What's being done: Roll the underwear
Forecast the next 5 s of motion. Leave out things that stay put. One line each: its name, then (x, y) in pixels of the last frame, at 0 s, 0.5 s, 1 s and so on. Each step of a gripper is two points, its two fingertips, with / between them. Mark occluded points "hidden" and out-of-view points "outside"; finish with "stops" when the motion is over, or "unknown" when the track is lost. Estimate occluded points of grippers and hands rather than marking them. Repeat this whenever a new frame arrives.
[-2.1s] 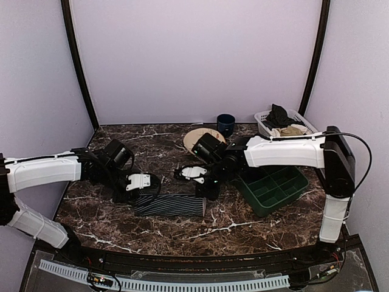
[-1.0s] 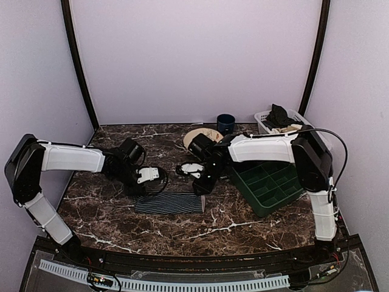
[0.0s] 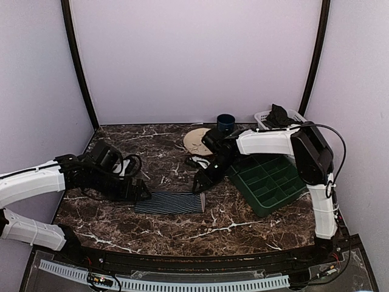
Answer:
robot's left gripper: (130, 198)/(151, 197) (135, 213)/(156, 205) (141, 195)/(160, 187) (135, 179)/(155, 173) (142, 204)/(157, 201) (154, 180)/(169, 176) (145, 177)/(161, 187) (160, 212)/(163, 232) (170, 220)/(170, 237) (175, 229)/(175, 230) (170, 229)/(170, 231)
robot's right gripper: (194, 193)/(201, 189) (193, 198)/(199, 196) (194, 216)/(200, 215) (196, 217)/(203, 217) (198, 211)/(204, 210) (199, 203)/(204, 202) (171, 199)/(173, 198) (172, 222)/(172, 222) (179, 224)/(179, 224) (186, 222)/(188, 222) (203, 204)/(209, 195)

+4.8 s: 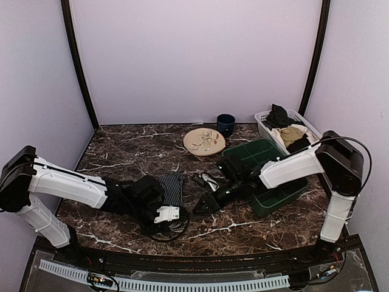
dark striped underwear: (173, 201) (172, 203) (172, 203) (172, 203) (172, 203) (177, 205) (181, 206) stops
robot's left gripper: (169, 228)/(169, 230) (170, 229)/(170, 230) (170, 228)/(170, 229) (170, 228)/(170, 229) (170, 228)/(170, 229) (157, 178)/(162, 192) (143, 151)/(158, 163) (165, 211)/(174, 229) (175, 220)/(180, 235) (176, 228)/(179, 235) (176, 231)/(178, 237)
robot's right gripper: (194, 213)/(199, 210) (205, 186)/(220, 168) (201, 234)/(203, 209) (184, 240)/(182, 220) (177, 231)/(176, 228) (182, 235)/(182, 234) (185, 230)/(185, 229) stops

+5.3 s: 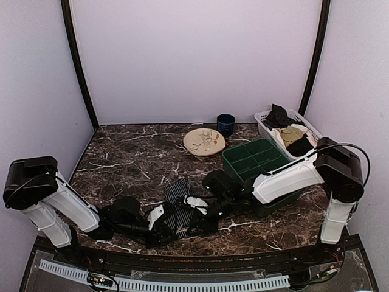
robot's left gripper: (176, 234)/(177, 237) (180, 232)/(181, 233) (182, 229)/(182, 230) (182, 229)/(182, 230) (168, 213)/(172, 216) (142, 172)/(150, 183) (165, 224)/(166, 242) (179, 229)/(179, 237) (184, 228)/(184, 230) (181, 222)/(182, 223) (183, 222)/(183, 222)
robot's right gripper: (188, 234)/(189, 227) (193, 231)/(194, 220) (191, 241)/(191, 228) (190, 239)/(189, 226) (185, 235)/(185, 233) (187, 235)/(187, 234) (185, 231)/(186, 231) (186, 231)/(186, 231) (195, 222)/(198, 218) (202, 227)/(204, 217) (194, 231)/(194, 216)

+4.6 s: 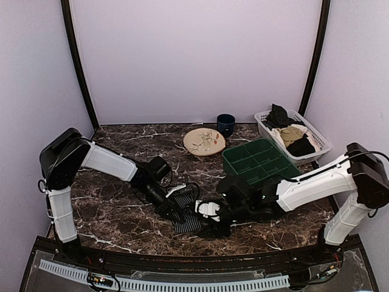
robot's left gripper: (183, 222)/(183, 222) (183, 221)/(183, 222) (164, 188)/(168, 196) (165, 200)/(167, 216) (176, 221)/(175, 236) (179, 220)/(178, 229) (178, 222)/(178, 226) (182, 221)/(182, 223) stops
robot's right gripper: (197, 234)/(198, 221) (193, 228)/(193, 223) (189, 231)/(189, 230) (187, 226)/(187, 226) (187, 225)/(187, 225) (187, 224)/(188, 225) (200, 216)/(205, 211) (198, 232)/(200, 217) (187, 236)/(187, 221) (186, 226)/(187, 211) (188, 229)/(189, 216)

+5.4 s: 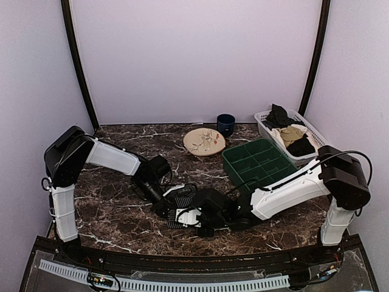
dark striped underwear: (181, 209) (181, 218) (177, 219) (177, 218) (178, 218) stops
robot's left gripper: (179, 221)/(179, 222) (161, 180)/(164, 192) (130, 145)/(145, 164) (163, 205)/(164, 229) (177, 216)/(176, 233) (178, 221)/(178, 225) (177, 219)/(176, 221) stops
robot's right gripper: (187, 224)/(187, 222) (188, 229)/(188, 227) (184, 226)/(184, 226) (185, 223)/(186, 223) (186, 220)/(187, 221) (195, 217)/(200, 217) (207, 184)/(223, 174) (198, 196)/(209, 175) (187, 236)/(187, 220) (184, 231)/(185, 212) (184, 222)/(184, 216)

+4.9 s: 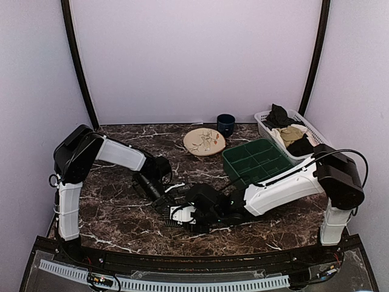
dark striped underwear: (181, 218) (181, 217) (185, 216) (185, 217) (189, 219) (190, 222) (191, 226) (191, 228) (190, 228) (186, 228) (193, 230)
robot's left gripper: (178, 221)/(178, 222) (172, 209)/(172, 214) (165, 188)/(166, 201) (178, 209)/(178, 223) (186, 215)/(186, 219) (186, 218)/(186, 221) (189, 223)/(189, 225) (188, 224)/(188, 226) (187, 223)/(187, 225) (180, 215)/(181, 219) (149, 158)/(162, 174)
robot's right gripper: (183, 225)/(184, 214) (184, 222)/(185, 216) (189, 218)/(190, 215) (189, 219)/(190, 216) (194, 218)/(196, 213) (205, 229)/(207, 214) (193, 240)/(195, 218) (194, 237)/(196, 217) (191, 235)/(192, 224) (189, 232)/(190, 229) (196, 234)/(197, 230)

